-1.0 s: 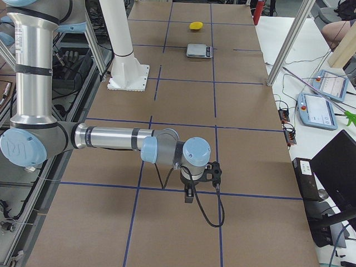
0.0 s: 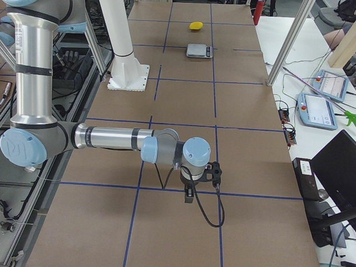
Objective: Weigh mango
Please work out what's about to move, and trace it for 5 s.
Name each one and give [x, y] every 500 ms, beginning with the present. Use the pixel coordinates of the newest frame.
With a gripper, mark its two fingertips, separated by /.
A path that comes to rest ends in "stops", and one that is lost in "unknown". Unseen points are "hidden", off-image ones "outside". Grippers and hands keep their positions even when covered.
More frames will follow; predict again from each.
yellow mango: [196, 26] [196, 26] [196, 26] [196, 26] [198, 25] [199, 25] [200, 31] [200, 42] [199, 46] stops
right gripper: outside outside outside [199, 22]/[199, 17] [199, 25]/[199, 20] [199, 28]/[199, 23] [199, 35]/[199, 30] [199, 46]/[200, 41] [200, 49]/[199, 44] [201, 44]/[200, 39] [203, 40]/[201, 35]

